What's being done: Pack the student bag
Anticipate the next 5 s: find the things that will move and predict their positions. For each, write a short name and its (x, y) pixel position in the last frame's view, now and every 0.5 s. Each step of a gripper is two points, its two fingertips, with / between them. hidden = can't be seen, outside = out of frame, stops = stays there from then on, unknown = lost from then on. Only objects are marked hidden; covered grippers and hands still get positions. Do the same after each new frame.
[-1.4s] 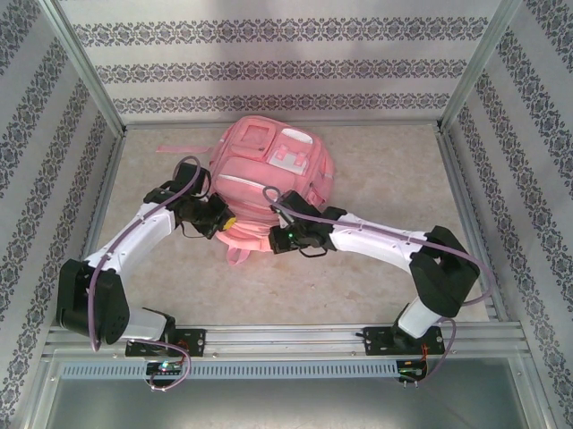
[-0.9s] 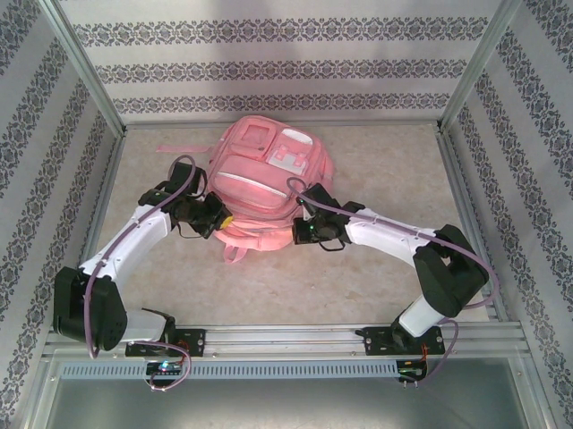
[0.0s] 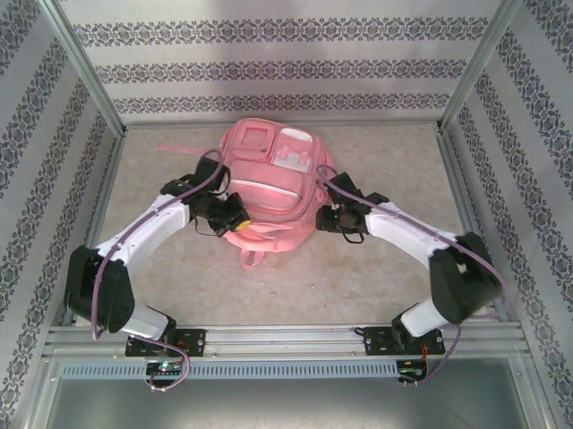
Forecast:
pink backpack: (276, 184) (287, 197) (295, 223) stops
robot's left gripper: (248, 223)/(248, 222) (290, 244)/(290, 244) (286, 278)/(286, 278) (277, 245)/(306, 246) (196, 199)/(229, 201) (165, 212)/(196, 209) (163, 203)/(194, 200) (160, 203)/(190, 200) (172, 191)/(202, 192) (169, 198)/(199, 199) (168, 199)/(198, 199)
robot's right gripper: (322, 222)/(337, 224) (360, 212)/(378, 216) (361, 219)/(379, 223) (349, 211)/(383, 215) (346, 189)/(381, 186) (357, 188)/(390, 184) (386, 208)/(418, 212) (387, 208)/(417, 214) (369, 187)/(398, 187) (373, 191)/(403, 192) (370, 192)/(400, 193)

